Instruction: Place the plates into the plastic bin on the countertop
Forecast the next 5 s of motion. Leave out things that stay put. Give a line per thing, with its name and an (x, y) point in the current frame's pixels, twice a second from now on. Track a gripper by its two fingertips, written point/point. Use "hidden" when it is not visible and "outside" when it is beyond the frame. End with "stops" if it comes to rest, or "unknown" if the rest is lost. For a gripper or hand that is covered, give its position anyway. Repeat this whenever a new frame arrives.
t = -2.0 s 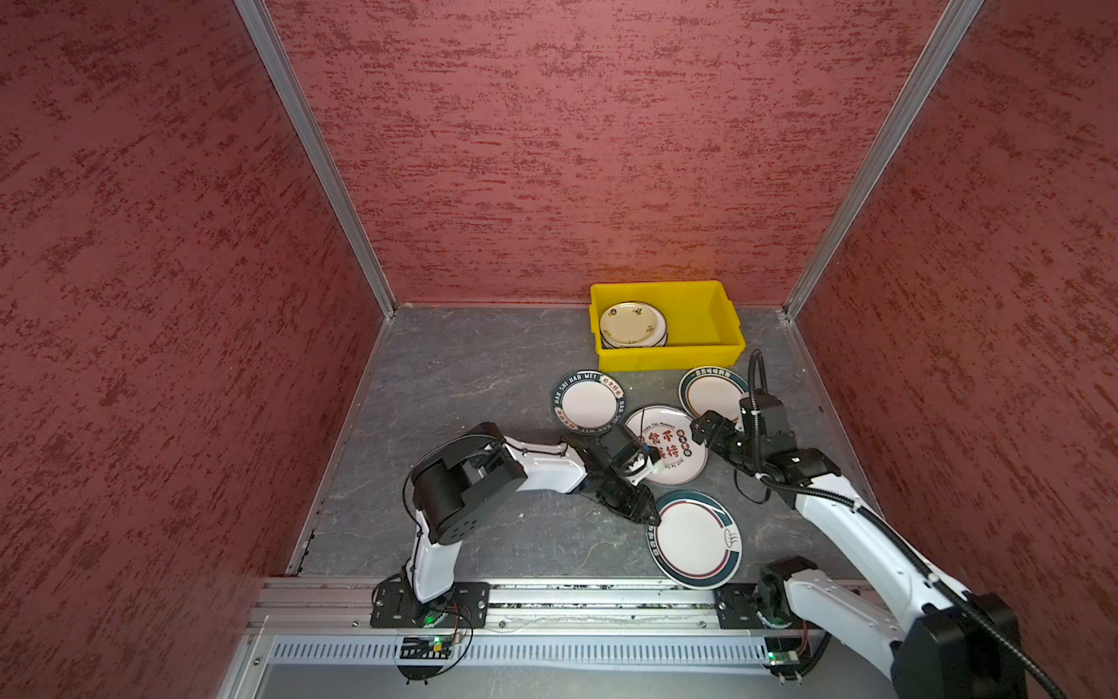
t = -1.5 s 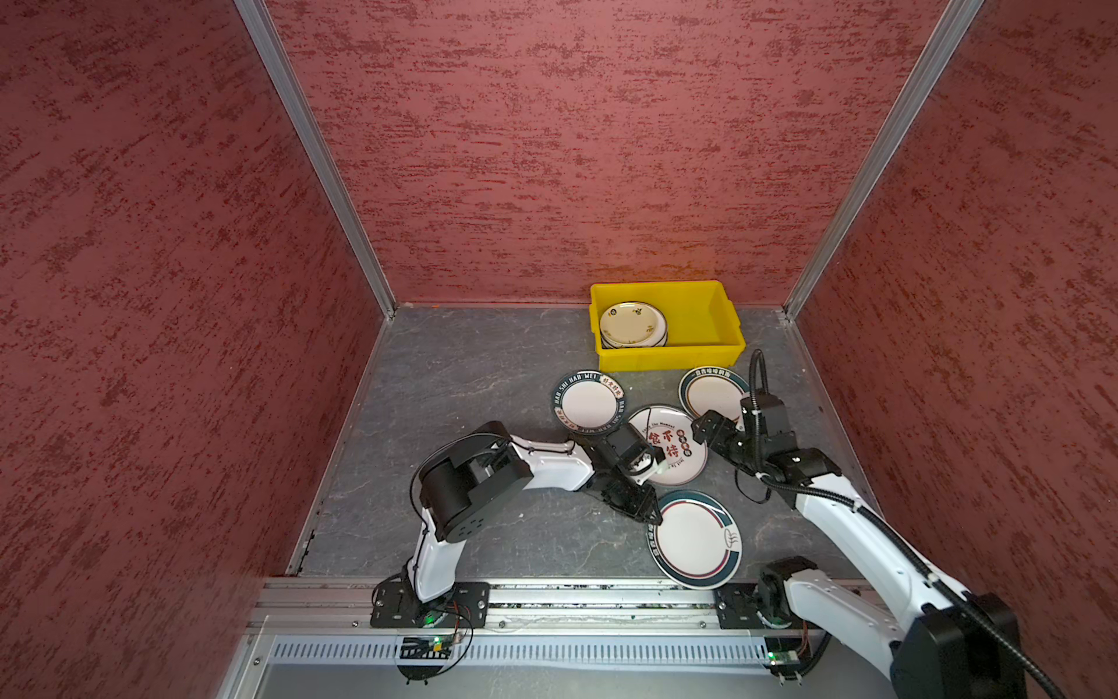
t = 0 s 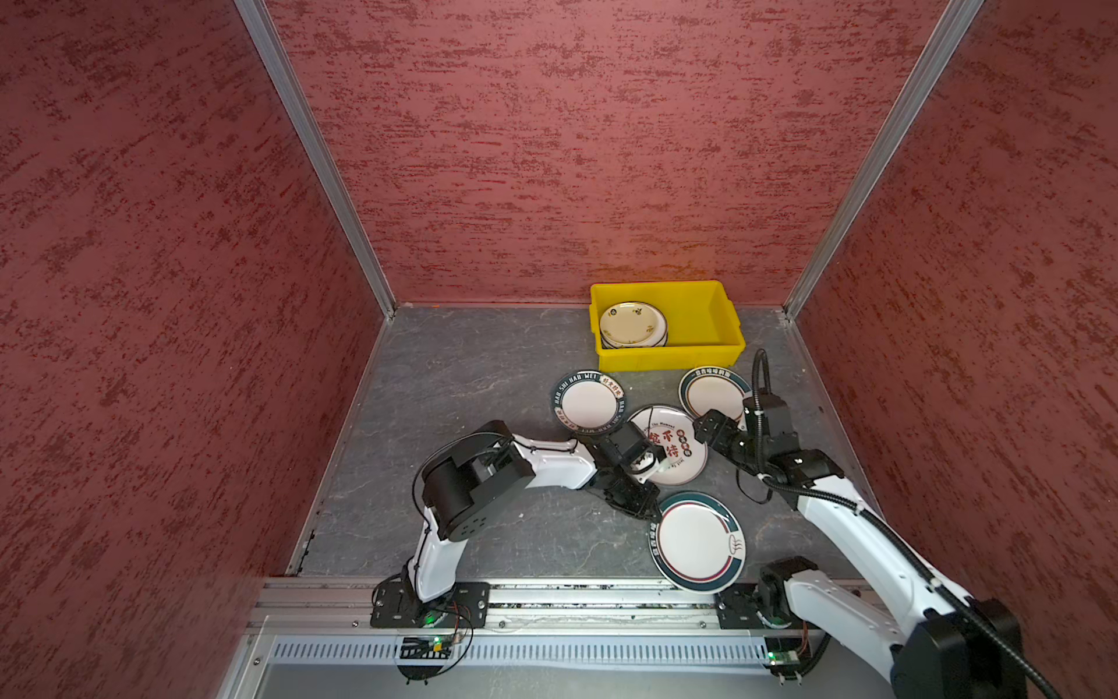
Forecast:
white plate with green and red rim: (697, 540) (693, 536) (673, 503) (662, 447) (650, 383) (627, 313) (620, 303) (618, 309) (619, 315) stops
robot's left gripper: (657, 520)/(659, 521) (654, 512)/(656, 513) (639, 482)/(640, 483) (628, 439)/(629, 439) (612, 380)/(613, 380) (593, 307)/(594, 306) (583, 309)/(584, 309) (586, 309)/(587, 308) (595, 317)/(597, 316) (582, 320)/(613, 314) (590, 321)/(623, 316)

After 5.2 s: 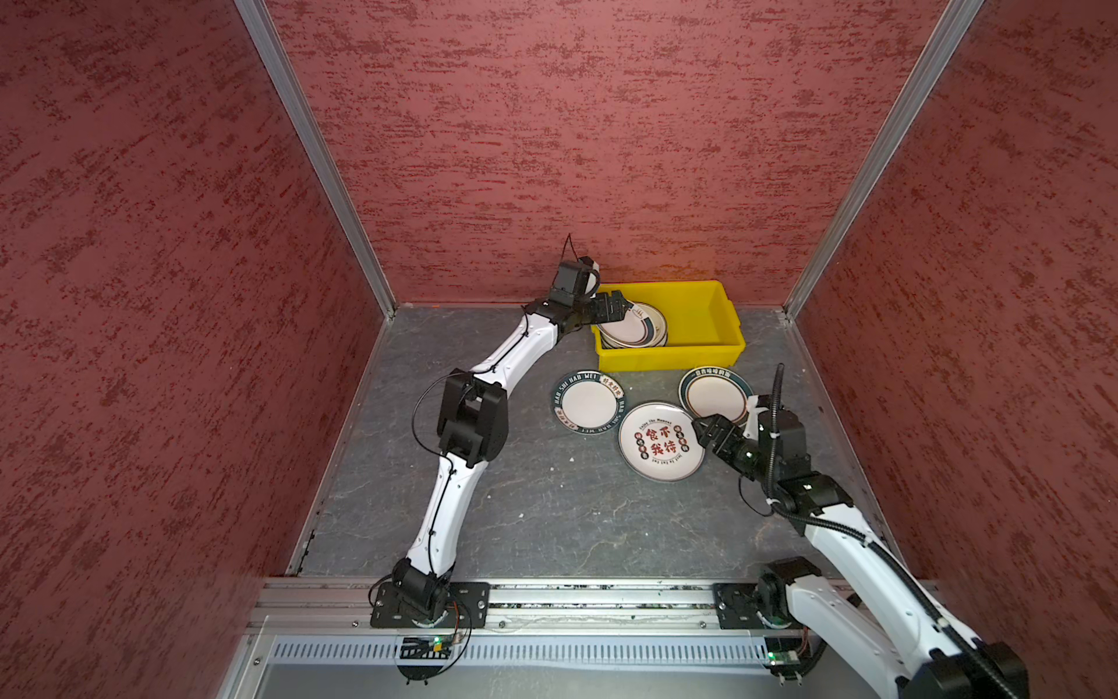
robot's left gripper: (594, 309)/(627, 305) (603, 313)/(636, 309) (605, 322)/(637, 318) (614, 326)/(646, 322) (614, 330)/(645, 325) (593, 329)/(625, 323) (569, 358)/(601, 349) (529, 377)/(558, 362) (512, 391)/(539, 373) (509, 407)/(536, 389) (513, 409)/(539, 390)
robot's right gripper: (693, 422)/(723, 443) (693, 423)/(723, 444) (694, 423)/(724, 444) (694, 423)/(724, 444) (694, 427)/(725, 448) (689, 430)/(718, 452) (690, 437)/(714, 462) (686, 443)/(702, 461) (692, 446)/(704, 458) (693, 447)/(699, 453) (693, 448)/(695, 450)

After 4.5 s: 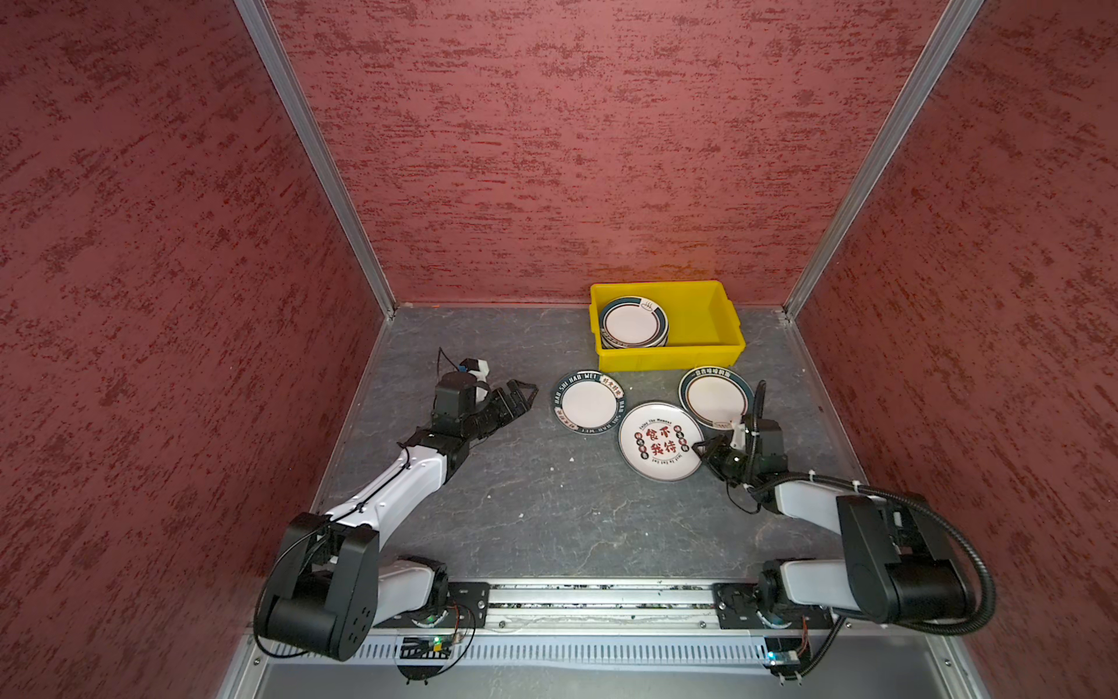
white plate with red characters: (662, 440) (660, 437) (661, 431) (667, 419) (670, 367) (671, 324) (657, 316) (642, 315) stops
robot's right gripper: (693, 446)/(699, 453) (693, 448)/(695, 450) (695, 446)/(696, 447) (704, 432)/(705, 433) (712, 365)/(713, 366) (706, 332)/(707, 333) (689, 317)/(690, 318) (672, 314)/(674, 314) (657, 301)/(682, 313) (698, 308)/(728, 324) (757, 383)/(777, 409)

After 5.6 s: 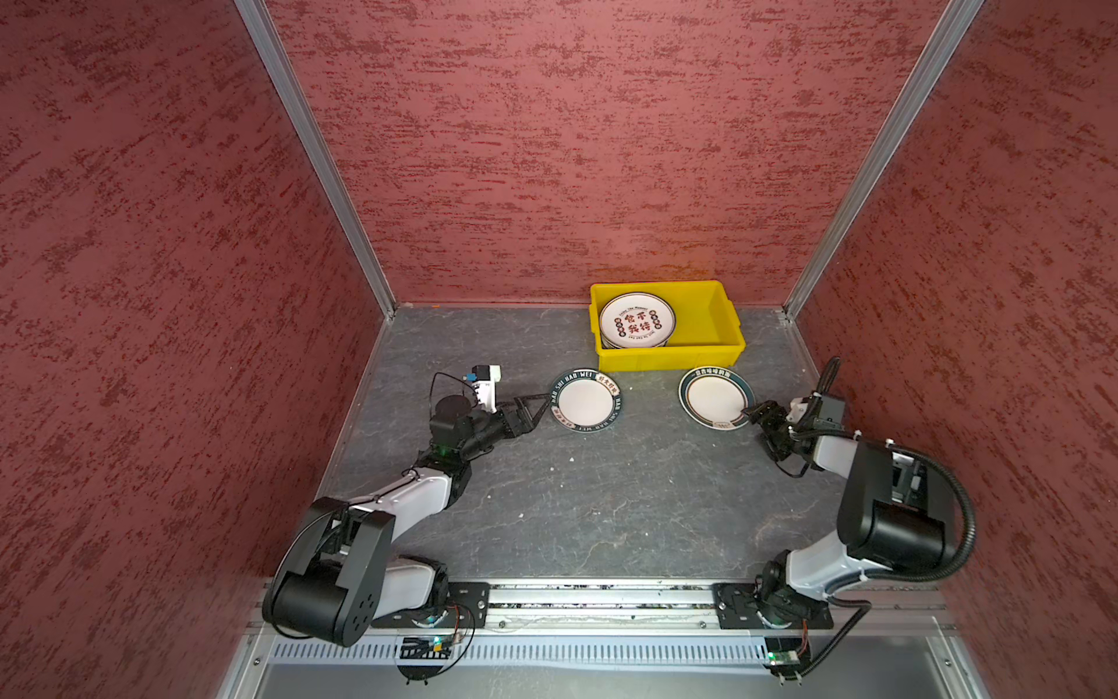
white plate with dark green rim: (716, 398) (716, 398) (715, 398) (714, 397) (713, 397) (702, 391) (687, 362) (670, 320) (652, 309) (639, 318) (636, 320)
robot's left gripper: (529, 402)/(550, 397) (529, 402)/(550, 397) (529, 403)/(550, 398) (530, 406)/(550, 400) (530, 409)/(551, 402) (529, 410)/(550, 403) (529, 411)/(550, 403) (527, 411)/(549, 403) (524, 411)/(547, 402) (520, 411)/(544, 401) (516, 422)/(540, 407)
robot's right gripper: (743, 410)/(756, 434) (740, 406)/(749, 426) (738, 406)/(744, 421) (739, 415)/(739, 416) (738, 413)/(739, 414) (728, 403)/(730, 404) (714, 374)/(715, 375) (697, 325)/(698, 326) (676, 317)/(677, 317) (659, 305)/(680, 317) (671, 317)/(694, 330)

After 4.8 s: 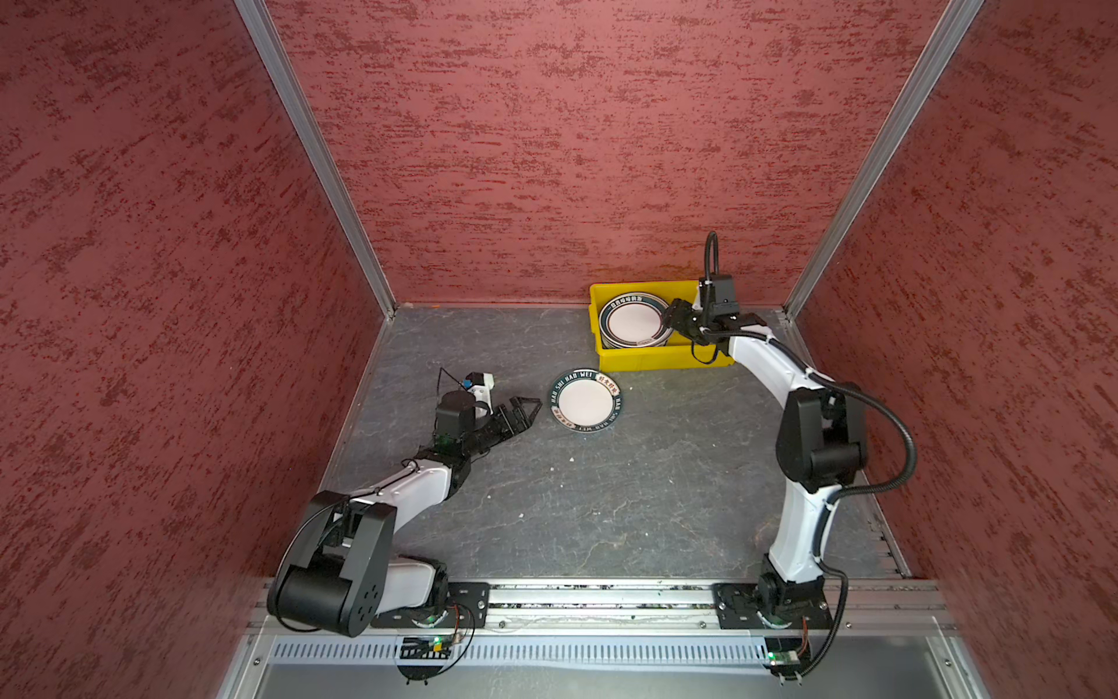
plate with lettered green rim: (585, 400) (585, 400) (585, 400) (592, 403) (606, 409) (619, 383) (632, 344) (637, 321) stops
robot's left gripper: (515, 416)/(540, 403) (521, 428)/(543, 411) (543, 415)/(557, 402) (562, 407)/(567, 403) (570, 413)/(571, 413) (588, 381)/(589, 380) (601, 341)/(602, 341) (606, 319)/(607, 319) (591, 320)/(608, 315) (588, 327)/(622, 326) (591, 313)/(624, 311)
robot's right gripper: (664, 313)/(686, 325) (670, 336)/(690, 349) (675, 362)/(695, 375) (677, 379)/(697, 391) (681, 383)/(703, 394) (688, 389)/(711, 400) (693, 396)/(719, 409) (692, 402)/(718, 416) (693, 403)/(719, 416) (699, 401)/(728, 415) (705, 400)/(734, 415)

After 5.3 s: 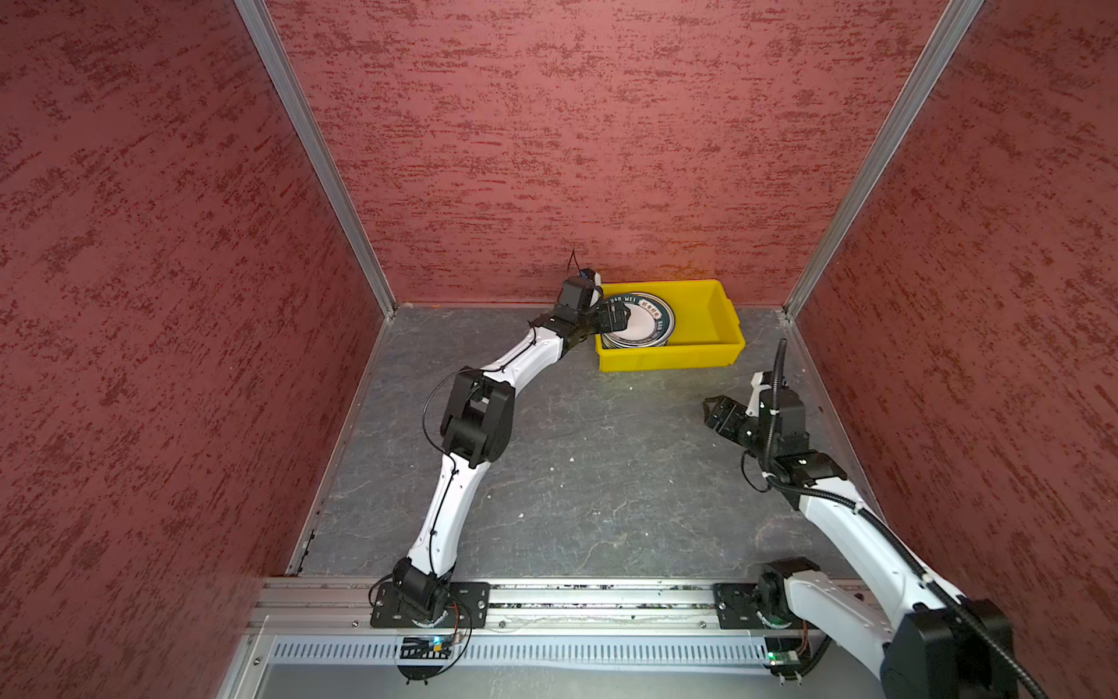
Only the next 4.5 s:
robot's left gripper: (597, 316)/(629, 312) (601, 319)/(632, 315) (537, 324)/(573, 320) (413, 398)/(453, 381) (409, 406)/(449, 392) (428, 395)/(470, 388) stops
robot's right gripper: (705, 402)/(735, 417) (708, 401)/(738, 416) (737, 398)/(778, 416) (748, 399)/(794, 414) (762, 390)/(809, 404) (741, 394)/(783, 401) (730, 387)/(771, 392) (732, 387)/(773, 394) stops

